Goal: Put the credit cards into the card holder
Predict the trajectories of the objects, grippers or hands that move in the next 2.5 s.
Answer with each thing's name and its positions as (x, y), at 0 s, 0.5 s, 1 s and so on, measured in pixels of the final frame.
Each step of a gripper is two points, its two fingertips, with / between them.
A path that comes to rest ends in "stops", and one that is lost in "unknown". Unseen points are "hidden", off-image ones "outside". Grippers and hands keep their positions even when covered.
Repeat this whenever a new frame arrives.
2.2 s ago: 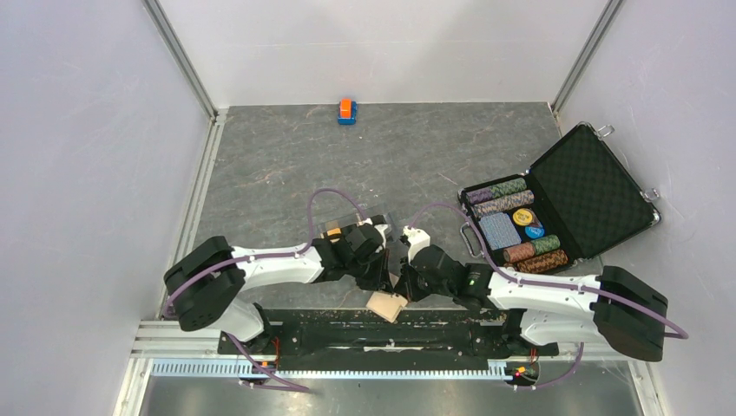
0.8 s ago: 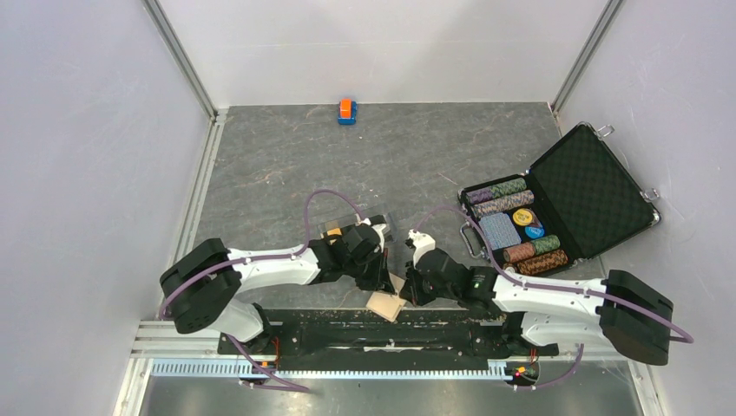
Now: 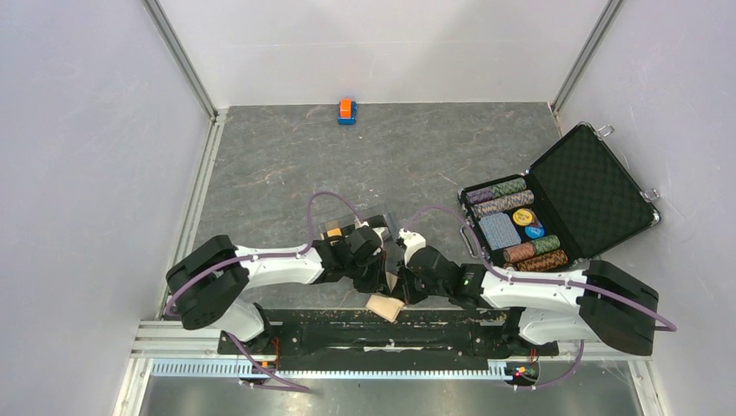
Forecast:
robot's left gripper: (390, 294)/(390, 294) (390, 294)/(390, 294) (379, 287)/(397, 289) (339, 222)/(359, 216) (283, 213)/(312, 213) (273, 201)/(302, 202)
robot's right gripper: (392, 293)/(392, 293) (393, 293)/(393, 293) (394, 290)/(402, 286) (421, 239)/(450, 238) (477, 230)/(511, 234) (486, 205)/(523, 209)

